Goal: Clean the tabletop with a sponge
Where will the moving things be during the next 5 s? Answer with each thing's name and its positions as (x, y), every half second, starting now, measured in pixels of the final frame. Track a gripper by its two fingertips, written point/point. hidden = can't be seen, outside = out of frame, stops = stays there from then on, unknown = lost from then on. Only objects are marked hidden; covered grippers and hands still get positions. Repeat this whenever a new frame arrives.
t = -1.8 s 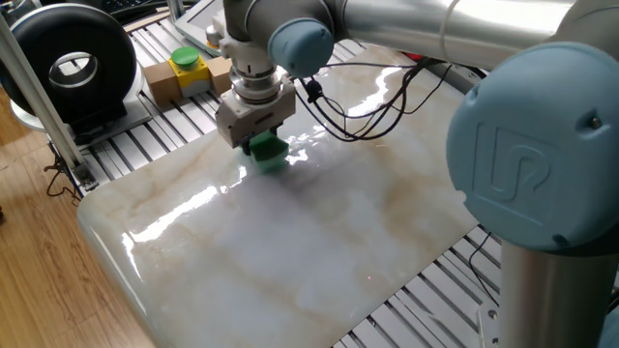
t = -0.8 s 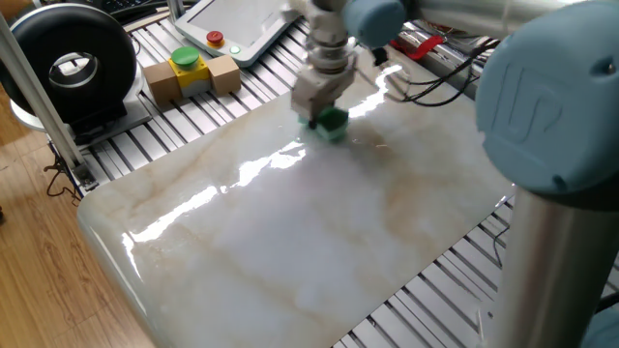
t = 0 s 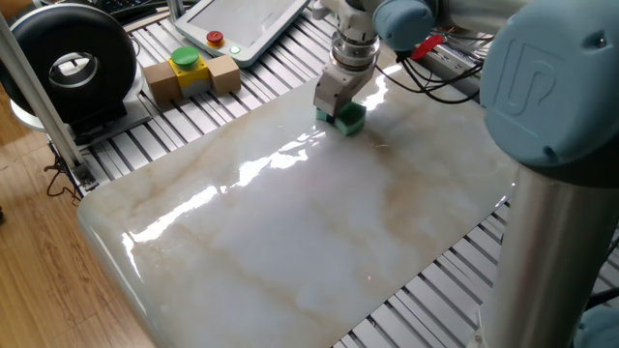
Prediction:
green sponge: (342, 116) (339, 117) (336, 118) (332, 120) (328, 122) (322, 125) (316, 128) (309, 131) (303, 134) (298, 137) (288, 141)
gripper: (338, 111)/(340, 110) (336, 113)/(338, 111) (330, 116)/(332, 115) (327, 118)/(329, 116) (324, 119)/(326, 117) (318, 121)/(321, 119) (312, 124)/(314, 122) (305, 128)/(308, 126) (299, 131)/(302, 130) (292, 134)/(295, 132) (284, 137)/(287, 135)

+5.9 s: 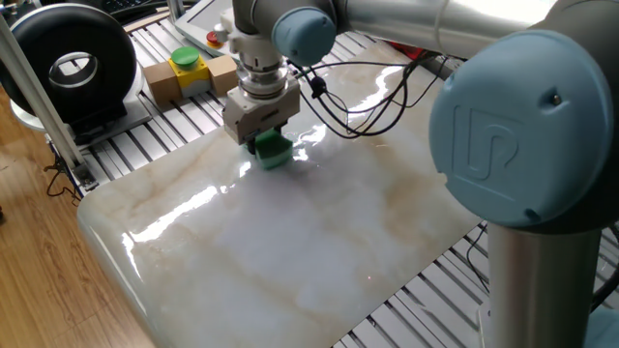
green sponge: (270, 147) (264, 139) (271, 117) (280, 100) (300, 96) (303, 97) (306, 98) (309, 95) (313, 95) (318, 95) (320, 94)
gripper: (267, 143)/(270, 141) (260, 140)/(263, 138) (266, 119)/(269, 117) (277, 97)/(279, 96) (295, 94)/(298, 92) (303, 96)/(305, 95) (300, 94)/(302, 93) (305, 91)/(307, 89) (308, 91)/(311, 89) (313, 92)/(315, 90) (316, 91)/(318, 89)

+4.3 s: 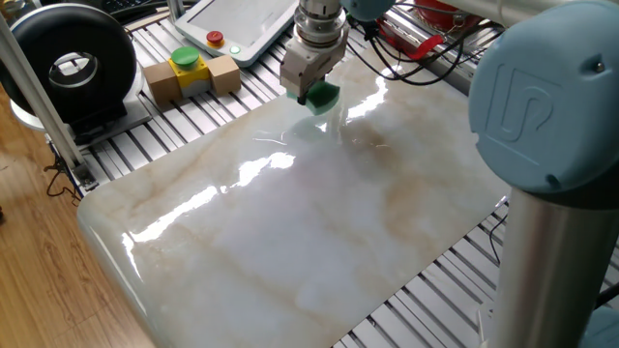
green sponge: (316, 96) (320, 95) (321, 94) (325, 93) (339, 91) (343, 92) (337, 94) (324, 96) (313, 98) (304, 102) (298, 106)
gripper: (311, 92)/(313, 90) (315, 91)/(317, 89) (316, 90)/(318, 89) (321, 90)/(323, 88) (336, 88)/(338, 87) (341, 88)/(343, 86) (333, 92)/(335, 90) (320, 91)/(322, 89) (308, 95)/(310, 94) (299, 98)/(301, 97) (294, 102)/(296, 101)

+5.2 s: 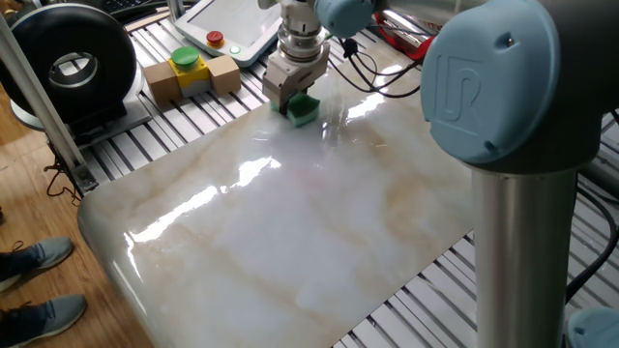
green sponge: (297, 107) (296, 109) (296, 110) (295, 111) (290, 115) (287, 117) (283, 120) (281, 123) (279, 125) (275, 127) (270, 130)
gripper: (293, 104)/(295, 102) (292, 106)/(294, 105) (291, 107)/(293, 106) (290, 110)/(292, 108) (286, 111)/(288, 110) (282, 115)/(284, 113) (279, 117)/(281, 116) (276, 120)/(278, 118) (273, 122)/(276, 120) (270, 124)/(272, 122) (265, 127)/(268, 125)

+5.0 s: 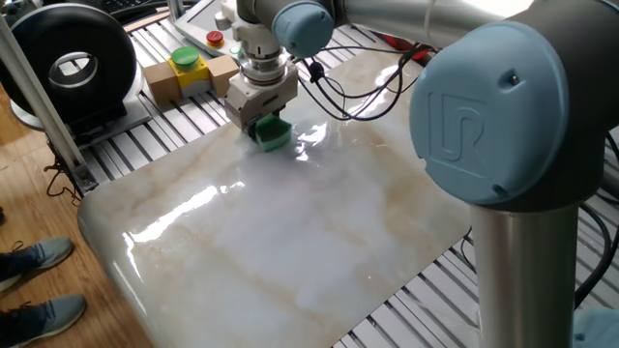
green sponge: (270, 130) (273, 127) (276, 123) (285, 118) (303, 115) (312, 110) (312, 107) (306, 107) (302, 108) stops
gripper: (265, 127)/(267, 125) (264, 128)/(266, 126) (268, 122)/(270, 121) (283, 113)/(286, 111) (300, 110)/(302, 108) (309, 108)/(311, 106) (308, 103)/(309, 101) (302, 103)/(304, 101) (296, 106)/(298, 104) stops

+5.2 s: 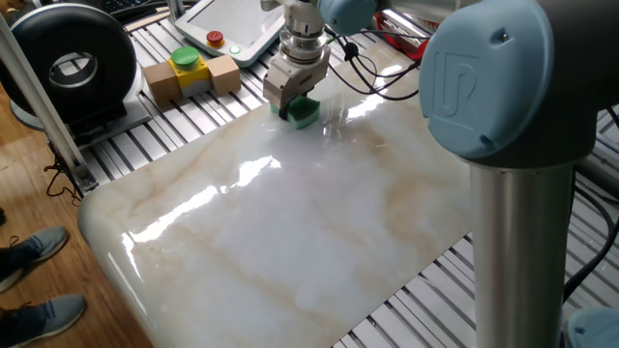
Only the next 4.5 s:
green sponge: (298, 110) (297, 110) (293, 111) (289, 113) (286, 115) (282, 117) (278, 119) (274, 122) (272, 124) (270, 125)
gripper: (292, 109)/(294, 107) (291, 109)/(293, 108) (289, 109)/(291, 108) (285, 110)/(287, 109) (281, 112)/(283, 111) (277, 115)/(279, 113) (273, 117)/(275, 115) (270, 119)/(272, 118) (267, 121)/(269, 120) (264, 123)/(266, 121)

